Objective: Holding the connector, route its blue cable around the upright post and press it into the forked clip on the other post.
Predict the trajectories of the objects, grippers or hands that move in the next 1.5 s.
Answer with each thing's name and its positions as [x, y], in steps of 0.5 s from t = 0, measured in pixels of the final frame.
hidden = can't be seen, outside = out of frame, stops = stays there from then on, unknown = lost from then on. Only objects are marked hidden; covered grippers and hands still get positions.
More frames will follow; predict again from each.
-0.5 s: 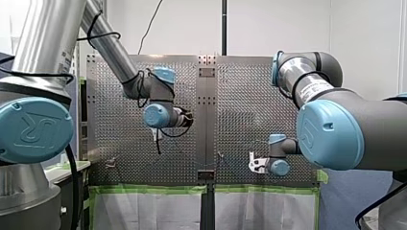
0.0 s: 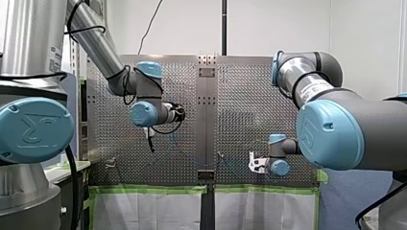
robot's left gripper: [183, 113] [175, 113] [172, 117] [172, 116]
robot's right gripper: [264, 162] [263, 162] [264, 160] [264, 149]

